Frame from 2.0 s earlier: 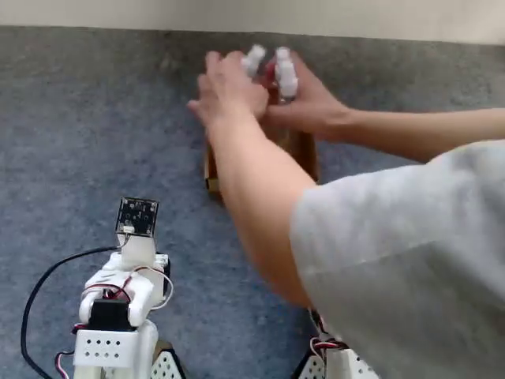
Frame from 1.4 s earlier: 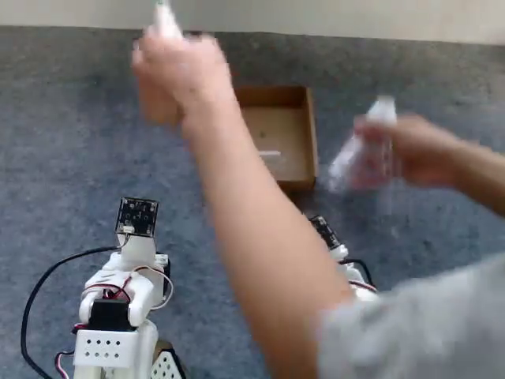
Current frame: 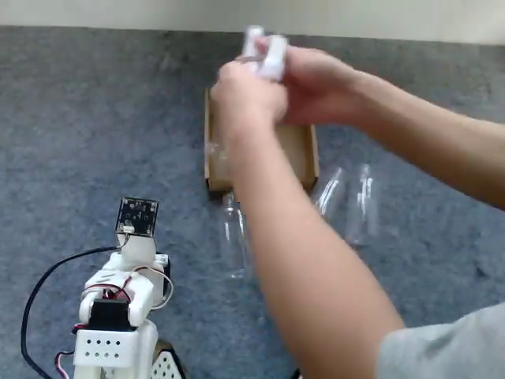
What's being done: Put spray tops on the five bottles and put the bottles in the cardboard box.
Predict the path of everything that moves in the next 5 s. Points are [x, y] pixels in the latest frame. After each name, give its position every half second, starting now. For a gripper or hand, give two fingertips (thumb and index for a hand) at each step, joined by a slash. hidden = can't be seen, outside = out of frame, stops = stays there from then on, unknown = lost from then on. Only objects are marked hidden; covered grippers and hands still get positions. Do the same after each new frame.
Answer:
clear plastic bottle: hidden hidden [271, 205] [268, 208] [263, 212] stops
clear plastic bottle: [324, 202] [324, 202] [323, 202] [318, 205] [311, 209] stops
clear plastic bottle: [363, 207] [363, 207] [363, 207] [355, 212] [341, 220] stops
clear plastic bottle: [241, 156] [242, 155] [324, 129] [395, 154] [380, 241] stops
white spray top: [252, 54] [169, 139] [118, 190] stops
white spray top: [270, 68] hidden [144, 203] stops
white spray top: hidden hidden [188, 192] [186, 200] [182, 212] stops
white spray top: [264, 75] [215, 166] [192, 216] [197, 210] stops
hand on the left: [272, 79]/[241, 63] [193, 141]/[165, 131] [185, 170]/[157, 168] outside outside outside outside outside outside outside outside
hand on the right: [267, 73]/[257, 41] [251, 130]/[243, 101] [318, 129]/[323, 105] [430, 139]/[445, 118] [489, 215]/[500, 193] outside outside outside outside outside outside

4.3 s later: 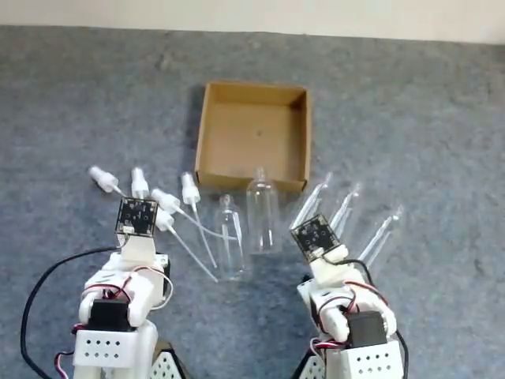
left gripper: [139, 221]/[147, 222] [139, 221]/[147, 222] [139, 221]/[147, 222] [141, 222]/[149, 223] [144, 223]/[151, 224] [144, 223]/[151, 224] [144, 223]/[151, 224] [143, 223]/[151, 224] [143, 223]/[150, 224] [142, 223]/[150, 224] [85, 221]/[95, 221]
right gripper: [299, 246]/[305, 242] [299, 246]/[305, 242] [299, 246]/[305, 242] [315, 232]/[328, 229] [331, 218]/[350, 216] [359, 208]/[380, 209] [387, 199]/[410, 202] [393, 203]/[418, 206] [399, 206]/[426, 209] [405, 210]/[433, 213] [404, 220]/[432, 221]

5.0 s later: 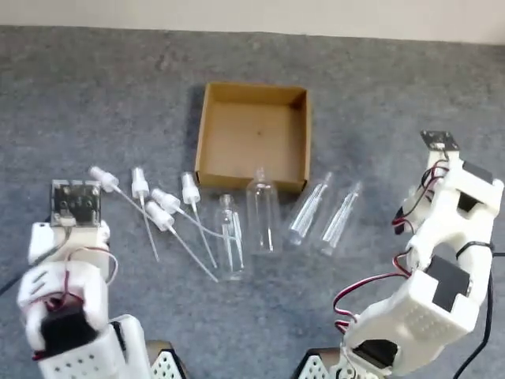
white spray top: [117, 190] [117, 190] [117, 190] [116, 191] [112, 199] [106, 225] [110, 251] [126, 272] [126, 271] [125, 270] [127, 246]
left gripper: [85, 221]/[95, 221] [95, 154]/[110, 156] [103, 170]/[131, 167] [82, 181]/[104, 167] [92, 187]/[103, 179] [103, 207]/[114, 207] [116, 230]/[127, 236] [130, 252]/[140, 260] [129, 251]/[140, 259] [129, 250]/[140, 258] [129, 220]/[143, 226]
right gripper: [404, 220]/[432, 221] [404, 223]/[432, 223] [405, 223]/[432, 223] [405, 224]/[432, 224] [404, 227]/[431, 226] [404, 227]/[431, 226] [404, 227]/[431, 226] [404, 227]/[431, 226] [405, 228]/[432, 226] [406, 228]/[433, 226] [376, 214]/[404, 208]

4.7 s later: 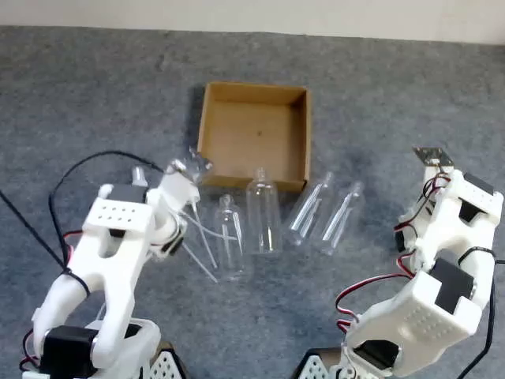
clear plastic bottle: hidden hidden [311, 164] [218, 205] [190, 231] [191, 232] [191, 232] [208, 226] [224, 209] [231, 197] [264, 174]
white spray top: [125, 270] [129, 230] [133, 189] [109, 142] [103, 119] [109, 116] [140, 136] [189, 170] [209, 167] [221, 158] [265, 135]
left gripper: [129, 249]/[140, 257] [129, 201]/[146, 205] [130, 152]/[152, 153] [77, 114]/[113, 111] [62, 98]/[97, 90] [65, 94]/[102, 84] [108, 118]/[140, 114] [171, 152]/[195, 150] [185, 170]/[207, 170] [173, 183]/[194, 183] [146, 177]/[178, 177]
right gripper: [406, 228]/[433, 227] [355, 204]/[384, 195] [305, 180]/[335, 164] [216, 223]/[240, 197] [191, 251]/[214, 223] [192, 253]/[215, 225] [192, 253]/[215, 225] [197, 246]/[224, 220] [206, 225]/[242, 200] [215, 212]/[251, 183] [252, 191]/[283, 166]

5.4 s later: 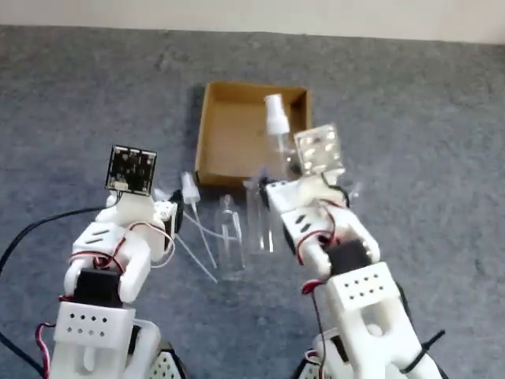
clear plastic bottle: [275, 163] [394, 163] [400, 166] [316, 138] [266, 146] [216, 154] [209, 169] [216, 180] [241, 167] [279, 154] [273, 137]
white spray top: [279, 126] [406, 127] [413, 131] [322, 101] [266, 107] [211, 114] [202, 129] [213, 142] [247, 131] [286, 116] [278, 100]
left gripper: [150, 188]/[178, 189] [151, 189]/[180, 191] [151, 189]/[180, 191] [155, 191]/[187, 197] [163, 196]/[204, 211] [171, 201]/[221, 225] [171, 193]/[222, 226] [175, 191]/[225, 228] [163, 190]/[218, 205] [152, 190]/[204, 204] [147, 188]/[182, 193]
right gripper: [261, 180]/[294, 163] [374, 174]/[409, 173] [379, 177]/[413, 176] [299, 150]/[334, 140] [250, 161]/[283, 146] [201, 172]/[232, 152] [194, 186]/[225, 164] [200, 195]/[232, 172] [229, 181]/[261, 165] [264, 162]/[297, 151] [256, 147]/[289, 135]

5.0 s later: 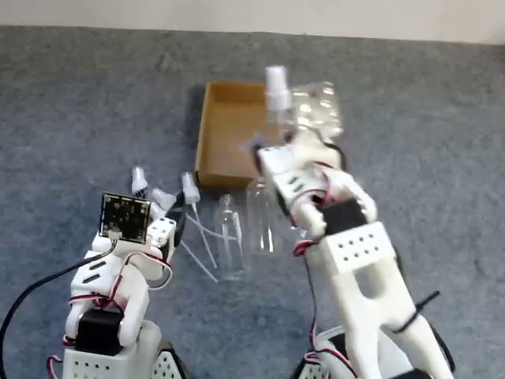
clear plastic bottle: [273, 137] [213, 149] [206, 160] [212, 162] [234, 131] [213, 84] [205, 92] [179, 147] [189, 156] [206, 156] [347, 147]
white spray top: [278, 100] [212, 112] [202, 124] [212, 126] [239, 93] [216, 48] [207, 56] [173, 108] [175, 112] [189, 115] [349, 109]
left gripper: [147, 188]/[182, 193] [157, 190]/[211, 208] [166, 190]/[222, 222] [166, 189]/[219, 222] [153, 190]/[204, 202] [143, 185]/[155, 188] [142, 183]/[167, 186] [155, 184]/[207, 212] [162, 193]/[212, 226] [170, 195]/[224, 224] [157, 196]/[215, 216]
right gripper: [256, 147]/[289, 135] [199, 164]/[231, 145] [190, 175]/[223, 155] [195, 176]/[229, 155] [219, 142]/[252, 126] [200, 94]/[230, 81] [193, 107]/[223, 90] [166, 163]/[197, 143] [173, 173]/[203, 150] [189, 174]/[220, 152] [333, 163]/[368, 152]

